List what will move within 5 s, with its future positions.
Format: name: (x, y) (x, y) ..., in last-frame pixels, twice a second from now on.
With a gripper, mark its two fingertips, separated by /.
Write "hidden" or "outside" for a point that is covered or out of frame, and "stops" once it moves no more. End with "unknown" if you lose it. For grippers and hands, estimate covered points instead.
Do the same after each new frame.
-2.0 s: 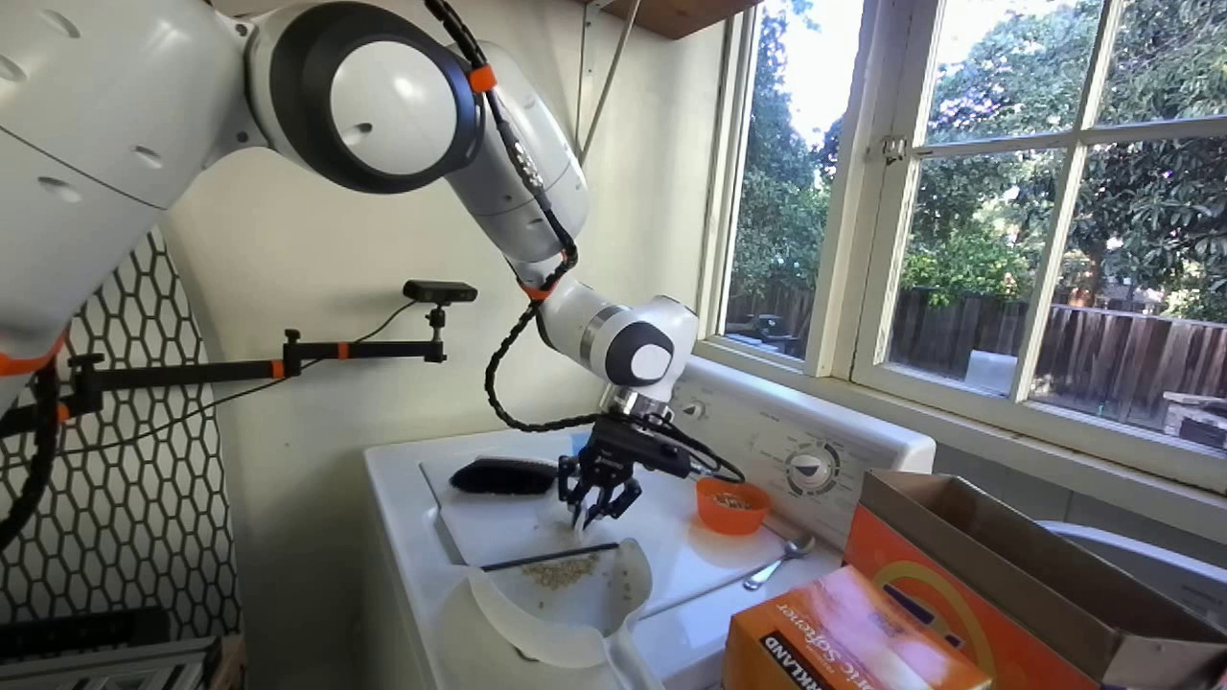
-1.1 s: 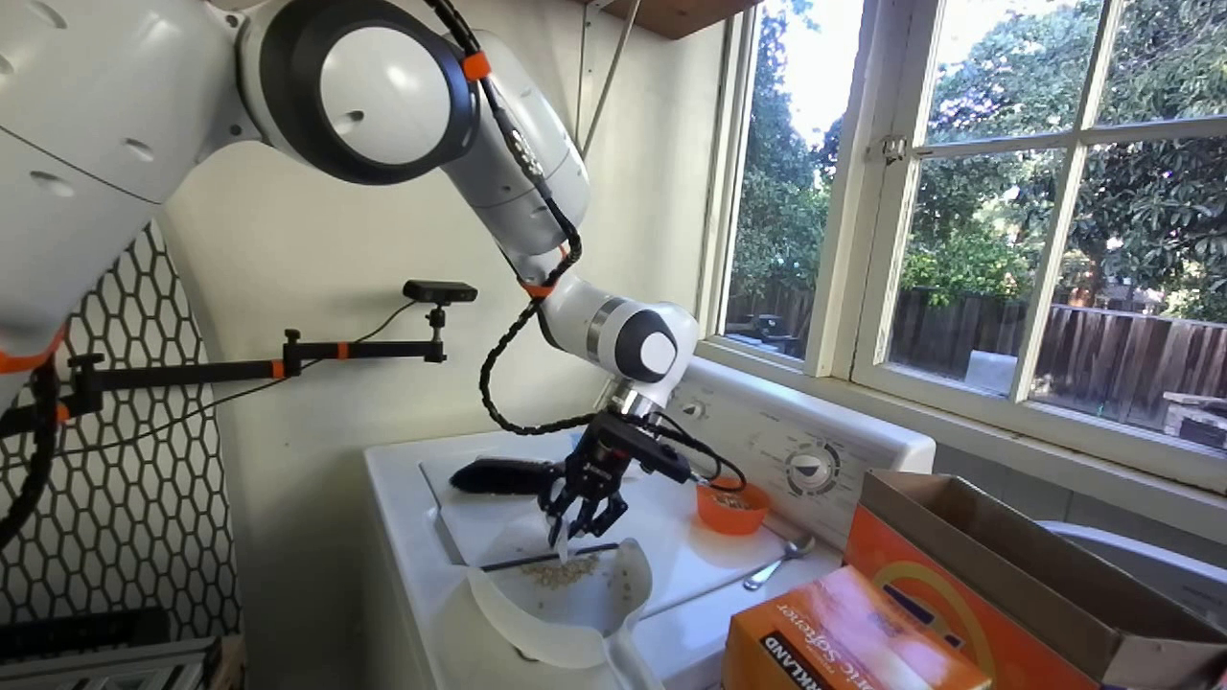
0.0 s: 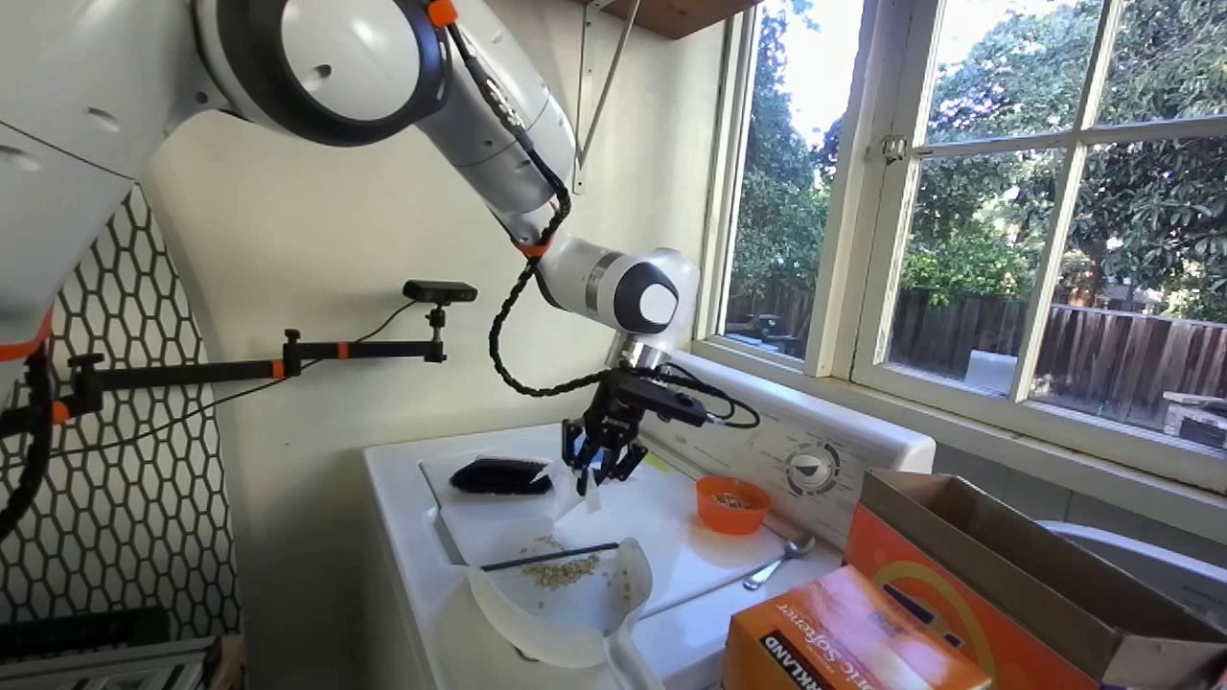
white paper towel: (569, 495) (559, 502) (548, 506) (541, 510) (539, 514) (534, 520) (528, 526) (524, 534) (526, 527) (529, 520) (531, 515)
gripper: (587, 498)/(581, 497) (578, 511)/(572, 510) (567, 513)/(561, 512) (558, 522)/(553, 520) (557, 530)/(551, 528) (553, 536)/(547, 534) (547, 547)/(541, 545) (540, 554)/(534, 551) (550, 512)/(544, 510) (557, 511)/(551, 509) (552, 528)/(547, 526)

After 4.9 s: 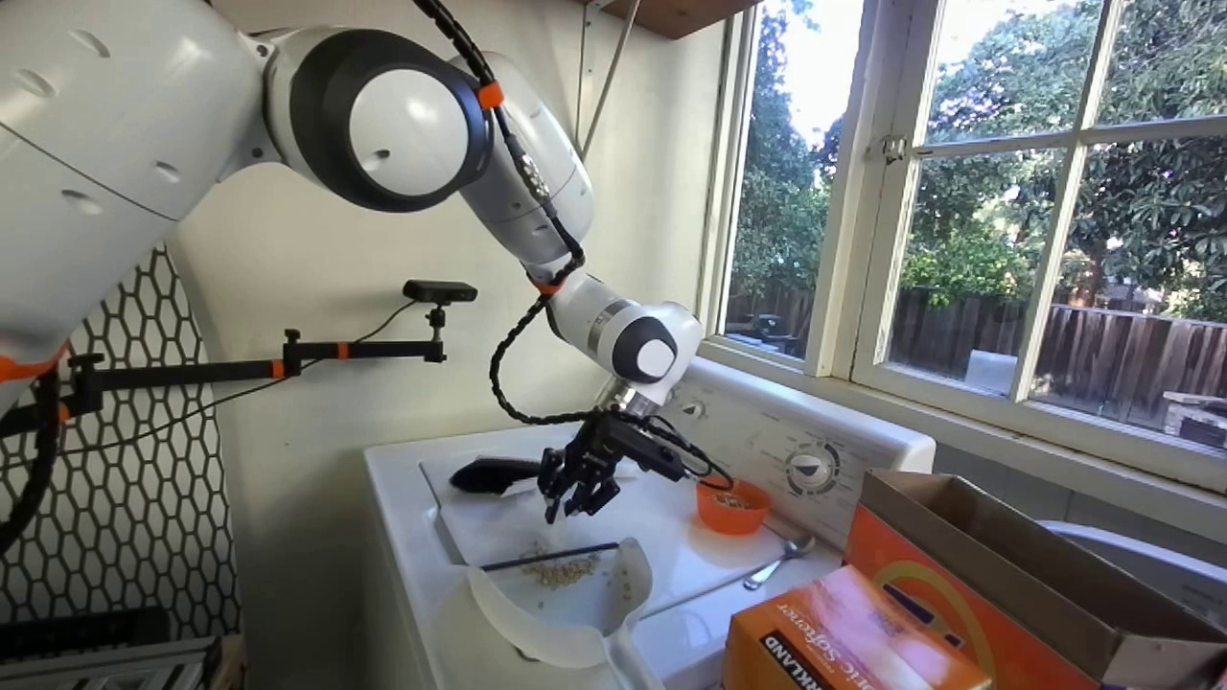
white paper towel: (531, 514) (529, 525) (527, 537) (523, 540) (518, 525) (513, 516) (508, 529) (509, 535) (515, 536) stops
gripper: (553, 526)/(548, 524) (542, 537)/(536, 534) (543, 557)/(537, 554) (545, 557)/(539, 554) (544, 531)/(539, 528) (530, 526)/(524, 523) (523, 544)/(518, 541) (523, 554)/(518, 550) (526, 569)/(521, 565) (537, 562)/(532, 558) (552, 523)/(546, 520)

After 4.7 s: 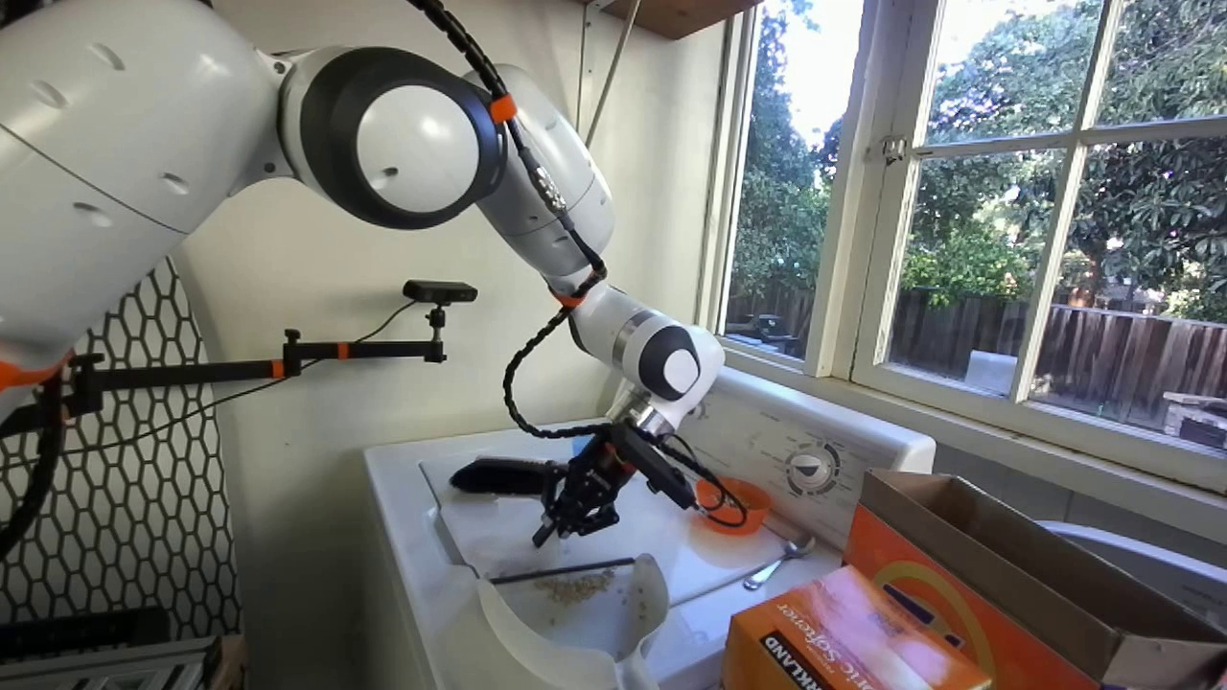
white paper towel: (521, 537) (520, 537) (519, 537) (518, 541) (523, 555) (533, 541) (532, 521) (517, 506) (507, 509) (486, 512) (461, 524)
gripper: (542, 552)/(537, 548) (553, 517)/(548, 514) (541, 535)/(536, 532) (541, 559)/(535, 555) (545, 572)/(539, 568) (561, 563)/(555, 560) (553, 525)/(547, 521) (536, 518)/(531, 515) (531, 521)/(525, 518) (508, 521)/(502, 518) (484, 537)/(478, 534)

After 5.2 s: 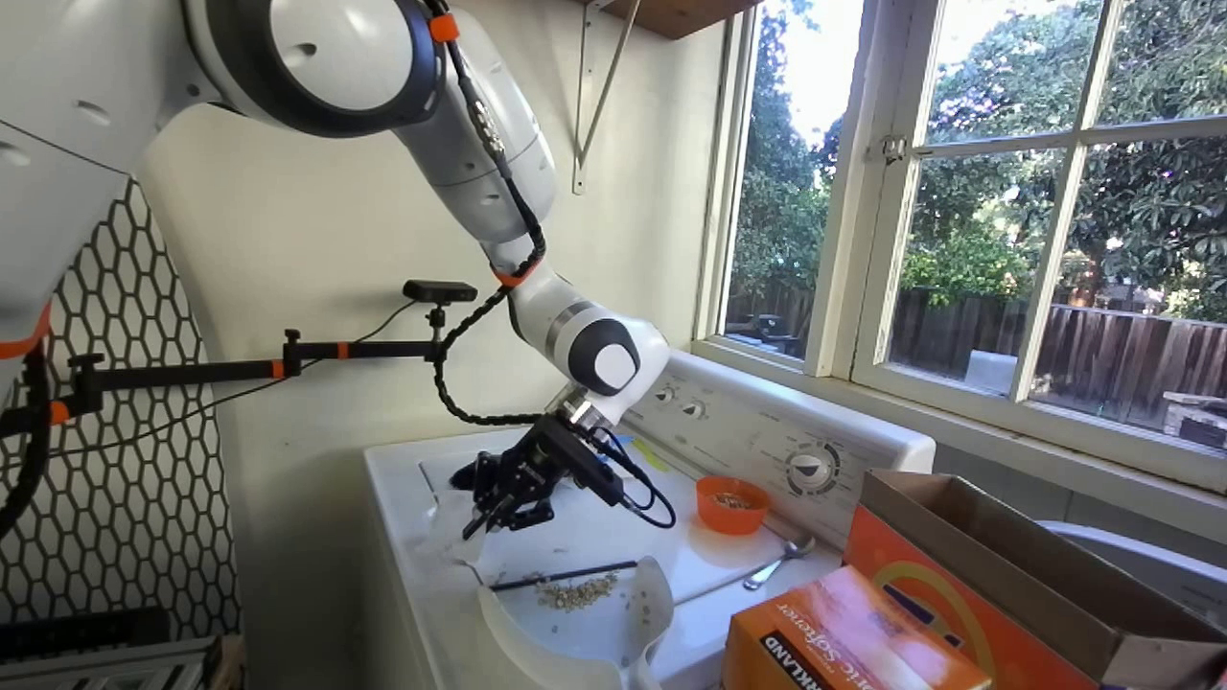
white paper towel: (451, 531) (446, 544) (451, 556) (463, 562) (475, 567) (486, 571) (507, 565) (528, 563) (541, 550) (554, 538) (565, 529)
gripper: (474, 543)/(468, 539) (463, 555)/(458, 551) (474, 569)/(468, 563) (494, 570)/(487, 565) (510, 575)/(503, 571) (522, 576)/(515, 573) (544, 574)/(537, 570) (561, 575)/(554, 572) (570, 574)/(563, 571) (579, 563)/(572, 560) (592, 524)/(586, 522)

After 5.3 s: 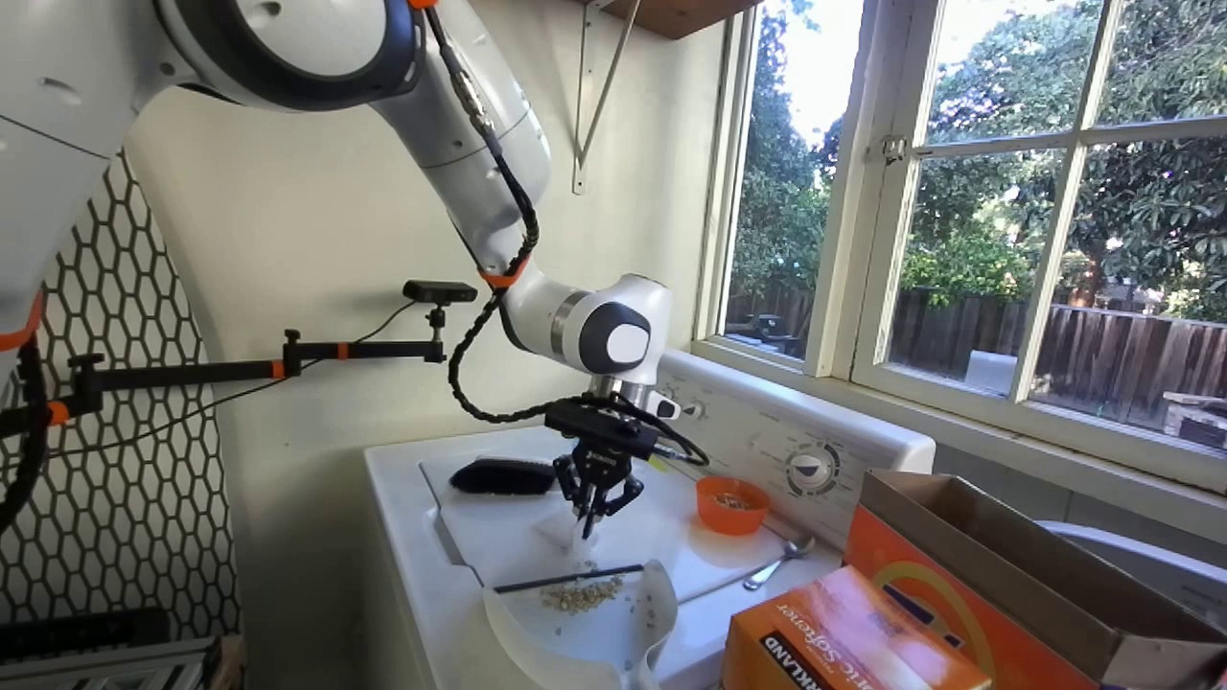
white paper towel: (562, 537) (563, 546) (557, 556) (551, 566) (552, 565) (555, 546) (548, 537) (537, 549) (542, 560) (554, 566) (566, 558)
gripper: (588, 535)/(581, 533) (589, 549)/(583, 547) (583, 566)/(576, 564) (575, 577)/(567, 574) (569, 576)/(562, 573) (585, 540)/(578, 537) (571, 534)/(564, 531) (562, 555)/(556, 552) (567, 572)/(560, 569) (575, 580)/(568, 577) (588, 569)/(581, 566)

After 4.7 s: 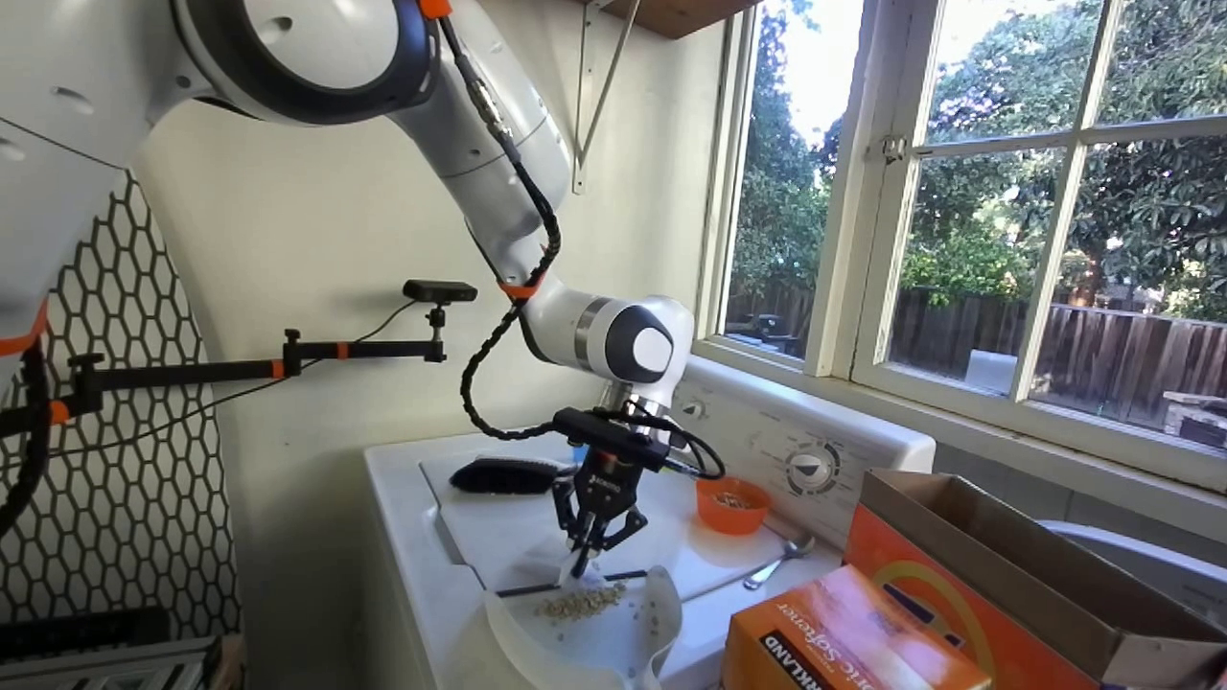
white paper towel: (558, 567) (570, 553) (583, 539) (579, 541) (575, 546) (567, 554) (565, 565) (575, 561) (586, 546) (578, 550) (571, 556)
gripper: (580, 577)/(573, 573) (595, 558)/(588, 555) (608, 537)/(601, 534) (605, 544)/(599, 541) (603, 549)/(597, 546) (590, 564)/(583, 561) (590, 579)/(583, 575) (600, 571)/(593, 568) (614, 540)/(608, 537) (599, 551)/(593, 548) (597, 569)/(591, 566)

